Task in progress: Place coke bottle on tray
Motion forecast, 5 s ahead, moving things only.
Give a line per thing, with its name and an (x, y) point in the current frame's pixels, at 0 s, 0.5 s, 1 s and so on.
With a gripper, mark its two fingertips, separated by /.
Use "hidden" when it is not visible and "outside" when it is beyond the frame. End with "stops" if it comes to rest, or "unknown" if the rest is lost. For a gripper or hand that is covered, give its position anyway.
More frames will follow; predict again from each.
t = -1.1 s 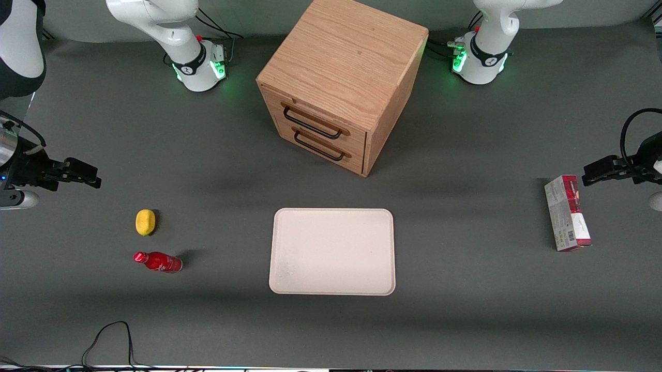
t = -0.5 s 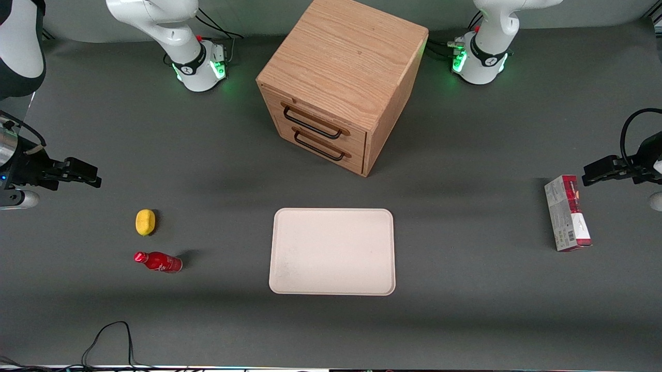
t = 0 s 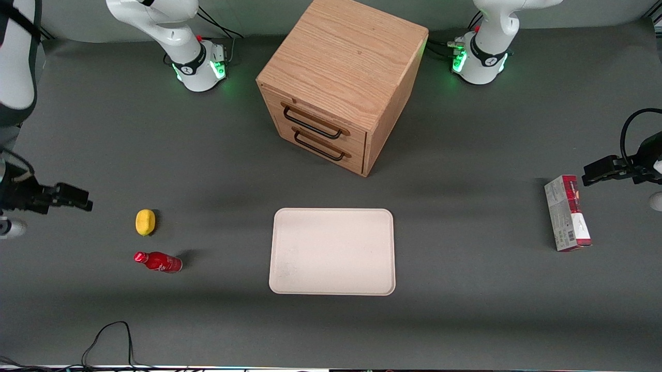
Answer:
red coke bottle: (159, 261) (159, 261) (159, 261) (159, 261) (159, 261) (159, 261) (155, 263) (112, 229) (129, 218) (213, 208) (259, 226)
gripper: (50, 209)/(90, 207) (56, 233)/(95, 230) (92, 250)/(127, 247) (120, 263)/(151, 260) (131, 260)/(161, 258) (142, 261)/(153, 260) (138, 262)/(149, 261) (86, 231)/(100, 230) (81, 209)/(97, 206) (207, 204)/(221, 196) (241, 212)/(254, 205)

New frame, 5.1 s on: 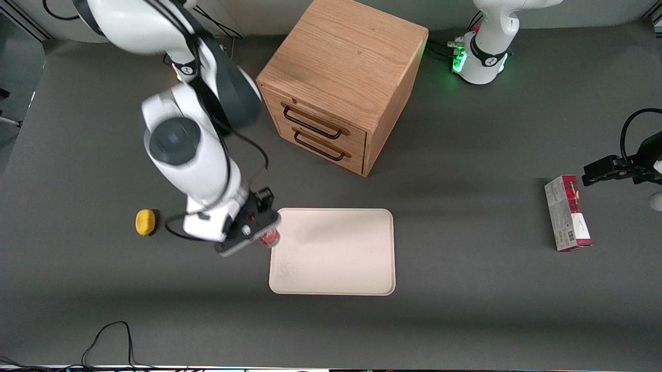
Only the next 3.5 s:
red coke bottle: (266, 235) (279, 259) (280, 266) stops
gripper: (248, 227)/(261, 220) (268, 259)/(279, 252) (269, 264)/(281, 257) (253, 267)/(284, 249) (195, 225)/(234, 207) (97, 194)/(138, 186) (62, 181)/(101, 176) (59, 182)/(99, 177)

